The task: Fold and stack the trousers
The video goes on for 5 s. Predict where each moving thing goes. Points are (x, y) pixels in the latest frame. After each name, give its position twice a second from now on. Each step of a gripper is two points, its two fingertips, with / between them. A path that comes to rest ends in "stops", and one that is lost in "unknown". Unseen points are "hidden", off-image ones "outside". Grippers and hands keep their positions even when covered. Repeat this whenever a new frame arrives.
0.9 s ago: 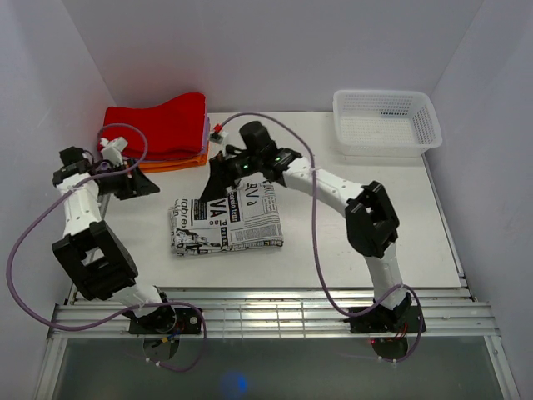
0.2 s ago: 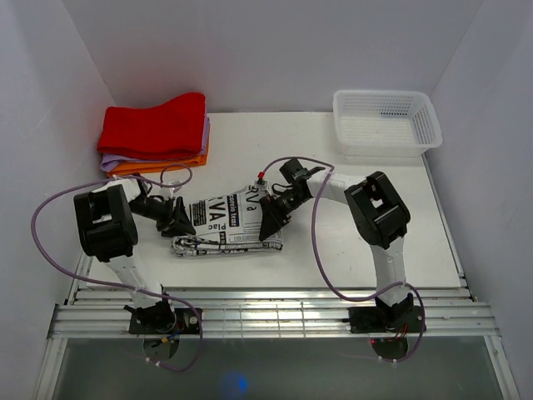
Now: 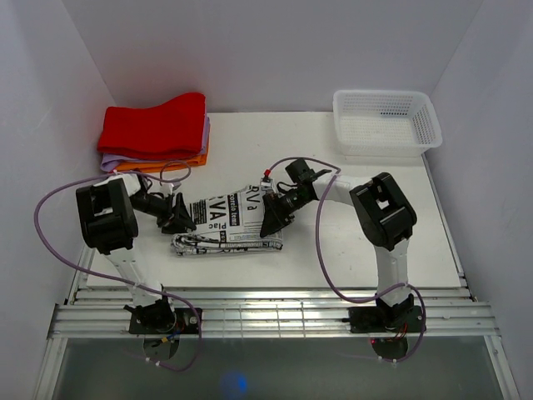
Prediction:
newspaper-print trousers: (228, 223) (226, 219) (225, 217) (228, 217) (229, 216) (235, 214) (236, 215) (237, 214) (237, 218) (239, 224) (241, 207)
robot's left gripper: (187, 234)/(195, 228) (179, 192)/(185, 188) (143, 195)/(153, 184) (139, 211)/(150, 197) (151, 227)/(159, 208) (170, 221)/(178, 200) (182, 222)/(191, 200) (180, 226)/(191, 204) (190, 220)/(197, 203) (198, 208)/(198, 207) (206, 183)/(208, 182)
robot's right gripper: (261, 236)/(269, 233) (267, 213)/(276, 202) (197, 239)/(202, 212) (204, 243)/(206, 225) (204, 229)/(204, 227) (204, 223)/(205, 221) (204, 222)/(205, 220) (205, 217)/(206, 215) (199, 217)/(201, 215) (200, 220)/(202, 218) (263, 180)/(278, 165)

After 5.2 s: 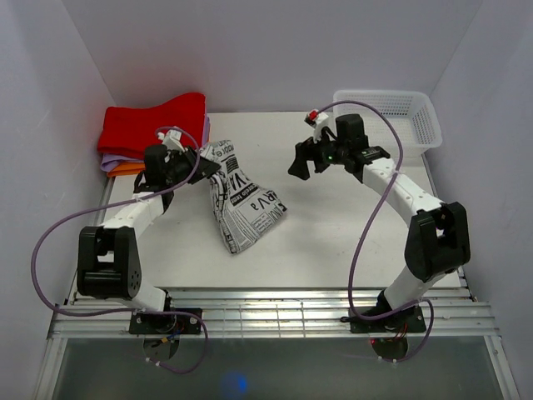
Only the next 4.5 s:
newspaper-print trousers: (242, 200) (247, 141) (216, 103) (189, 90) (178, 97) (169, 117) (163, 123) stops
robot's left gripper: (217, 167)/(219, 166) (229, 112)/(231, 112) (199, 79)/(201, 78) (170, 67)/(172, 66) (149, 84)/(151, 83) (131, 114)/(133, 113) (118, 139)/(130, 133) (89, 157)/(107, 147) (110, 188)/(131, 181) (179, 204)/(199, 205)
robot's right gripper: (287, 172)/(304, 159) (301, 184)/(319, 173) (302, 185)/(319, 174) (302, 187)/(319, 176) (302, 189)/(318, 179) (302, 195)/(318, 185) (303, 196)/(319, 186) (306, 194)/(323, 183) (330, 209)/(349, 198) (346, 219)/(367, 212)

